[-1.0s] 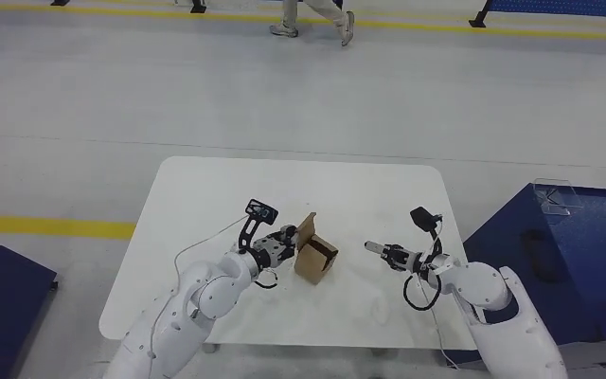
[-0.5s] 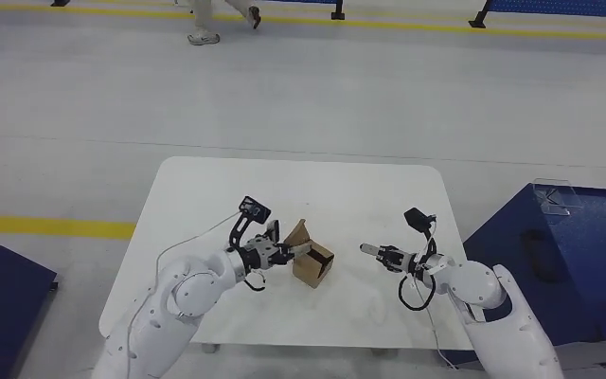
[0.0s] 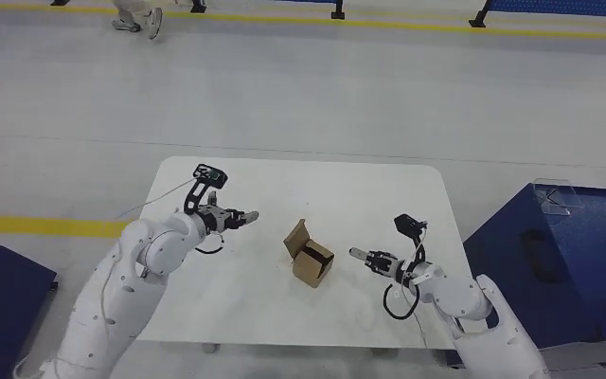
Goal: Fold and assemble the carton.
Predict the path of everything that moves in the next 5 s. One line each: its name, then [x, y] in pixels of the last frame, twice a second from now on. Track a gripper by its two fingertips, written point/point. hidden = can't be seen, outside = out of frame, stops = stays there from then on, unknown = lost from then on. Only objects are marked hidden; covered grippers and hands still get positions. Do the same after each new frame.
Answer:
brown cardboard carton: [311, 258] [314, 260] [317, 262] [319, 265] stops
robot's left gripper: [217, 200]/[260, 216] [254, 214]/[289, 242] [270, 218]/[302, 250] [278, 218]/[308, 254] [278, 220]/[308, 257] [284, 224]/[312, 262] [286, 228]/[313, 267] stops
robot's right gripper: [349, 251]/[381, 263] [358, 246]/[392, 264] [359, 247]/[394, 264] [358, 253]/[395, 269] [338, 263]/[380, 271] [333, 263]/[375, 270] [332, 263]/[374, 271] [341, 252]/[379, 261] [333, 259]/[372, 266] [341, 251]/[378, 262] [335, 258]/[374, 265]

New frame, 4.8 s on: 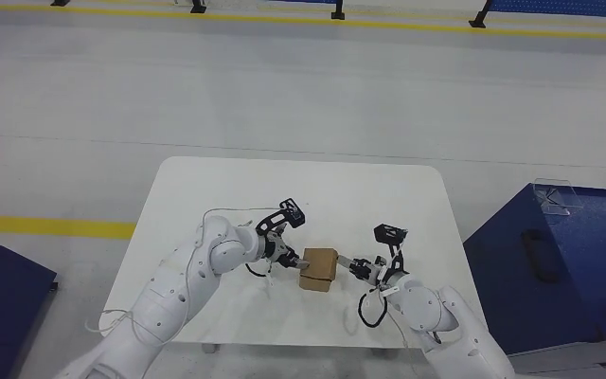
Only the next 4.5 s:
robot's left gripper: [283, 230]/[310, 267] [283, 230]/[310, 268] [284, 231]/[310, 269] [286, 233]/[312, 271] [285, 233]/[311, 271] [286, 225]/[311, 264] [288, 220]/[312, 261] [310, 249]/[313, 305] [297, 241]/[299, 294] [305, 240]/[310, 290]
robot's right gripper: [336, 258]/[375, 265] [331, 260]/[371, 266] [328, 260]/[367, 266] [326, 261]/[365, 267] [323, 261]/[362, 267] [323, 260]/[363, 267] [325, 254]/[365, 262] [338, 245]/[379, 255] [329, 256]/[372, 261] [325, 259]/[369, 261]

